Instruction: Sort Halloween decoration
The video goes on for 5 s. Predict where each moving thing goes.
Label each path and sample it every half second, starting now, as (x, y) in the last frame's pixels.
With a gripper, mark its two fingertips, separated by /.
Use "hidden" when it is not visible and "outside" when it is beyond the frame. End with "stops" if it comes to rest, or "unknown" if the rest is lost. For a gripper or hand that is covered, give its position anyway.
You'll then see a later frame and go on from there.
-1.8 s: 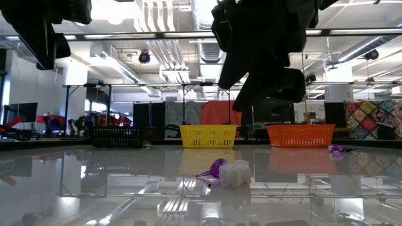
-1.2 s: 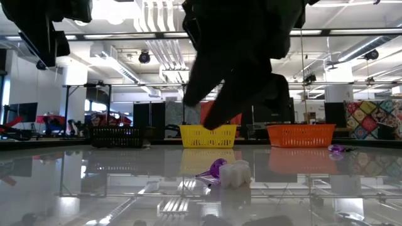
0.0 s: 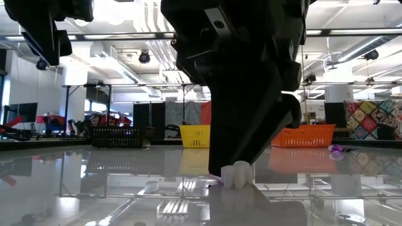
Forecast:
purple translucent toy ring: hidden (212, 169) (195, 153) (174, 132) (151, 109) (140, 92) (144, 85) (144, 98) (137, 107) hidden hidden
robot's left gripper: (55, 60)/(52, 50) (57, 59)/(53, 49) (57, 59)/(53, 49) (56, 59)/(53, 49) (51, 61)/(47, 51) (57, 60)/(54, 52) (85, 60)/(88, 55) (94, 62)/(99, 59) (95, 66)/(100, 64) (96, 65)/(100, 64) (93, 69)/(96, 67)
robot's right gripper: (219, 163)/(231, 169) (219, 165)/(223, 167) (202, 143)/(206, 146) (180, 105)/(180, 105) (155, 102)/(155, 102) (145, 85)/(145, 85) (147, 85)/(147, 85) (145, 97)/(145, 97) (139, 109)/(139, 109) (136, 104)/(139, 108) (157, 92)/(162, 96)

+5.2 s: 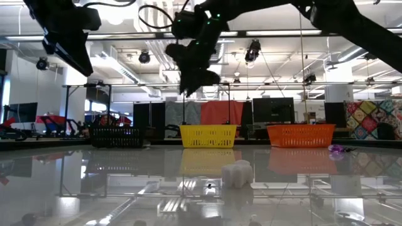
black toy spider: (348, 149) (348, 149) (348, 149) (348, 149) (348, 149) (348, 149) (348, 149) (348, 149) (348, 147) (332, 136) (280, 113)
robot's right gripper: (181, 93)/(186, 96) (223, 90)/(227, 91) (256, 77)/(259, 78) (297, 79)/(303, 79) (315, 111)/(324, 111) (333, 133)/(347, 132) (340, 148)/(354, 145) (352, 156)/(359, 154) (354, 155)/(354, 155) (335, 132)/(335, 132) (276, 106)/(276, 106)

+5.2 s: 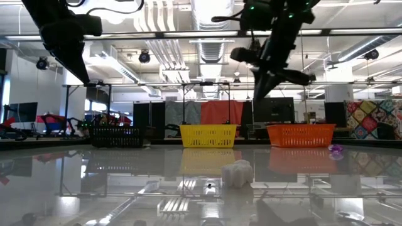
black toy spider: (259, 103) (234, 112) (219, 117) hidden hidden hidden hidden hidden hidden hidden hidden
robot's left gripper: (86, 82)/(87, 81) (85, 82)/(86, 81) (84, 83)/(84, 82) (84, 84)/(85, 83) (82, 86)/(82, 85) (79, 87)/(79, 85) (71, 87)/(70, 83) (56, 82)/(54, 77) stops
robot's right gripper: (256, 102)/(256, 102) (224, 111)/(225, 111) (217, 117)/(217, 117) (218, 118)/(221, 118) (239, 102)/(246, 103) (271, 91)/(278, 92) (294, 90)/(301, 90) (311, 79)/(320, 80) outside outside outside

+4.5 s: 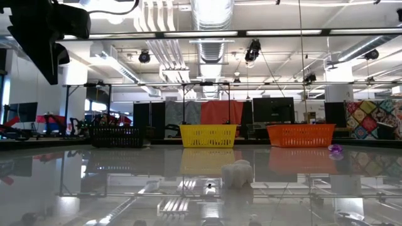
robot's left gripper: (54, 81)/(50, 76) (56, 80)/(52, 74) (59, 79)/(56, 73) (61, 78)/(58, 71) (61, 78)/(58, 71) (61, 78)/(58, 71) (61, 78)/(58, 71) (62, 75)/(59, 69) (63, 75)/(60, 68) (63, 74)/(60, 67) (64, 72)/(61, 64)

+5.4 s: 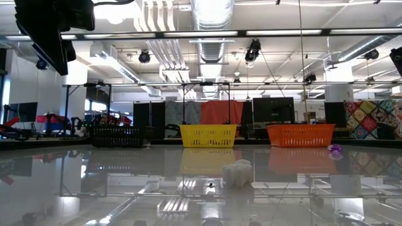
small purple toy: hidden hidden hidden hidden hidden (219, 70) (188, 68) (167, 82) (146, 97) (134, 110) (134, 112)
robot's left gripper: (65, 71)/(62, 64) (65, 71)/(62, 64) (58, 69)/(54, 60) (64, 60)/(60, 50) (73, 57)/(71, 50) (83, 55)/(83, 51) (90, 53)/(92, 51) (88, 57)/(92, 56) (86, 60)/(91, 59) stops
robot's right gripper: outside outside outside outside (273, 69)/(273, 69) (213, 65)/(213, 65) (186, 66)/(187, 66) (170, 79)/(170, 80) (149, 94)/(149, 94) (135, 106)/(135, 106) (137, 109)/(138, 110)

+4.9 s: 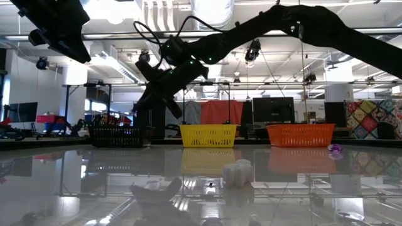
robot's left gripper: (84, 62)/(89, 61) (84, 62)/(89, 61) (85, 66)/(90, 65) (85, 70)/(87, 68) (80, 70)/(80, 66) (68, 68)/(65, 62) (59, 66)/(53, 58) (54, 69)/(48, 61) (51, 64)/(43, 56) (46, 64)/(37, 57) (44, 59)/(35, 51)
robot's right gripper: (136, 108)/(136, 109) (139, 111)/(143, 115) (165, 101)/(169, 105) (216, 103)/(220, 106) (214, 84)/(217, 88) (218, 74)/(221, 78) (225, 67)/(228, 71) (216, 55)/(225, 59) (212, 61)/(225, 66) (208, 86)/(242, 95) (223, 126)/(264, 134)

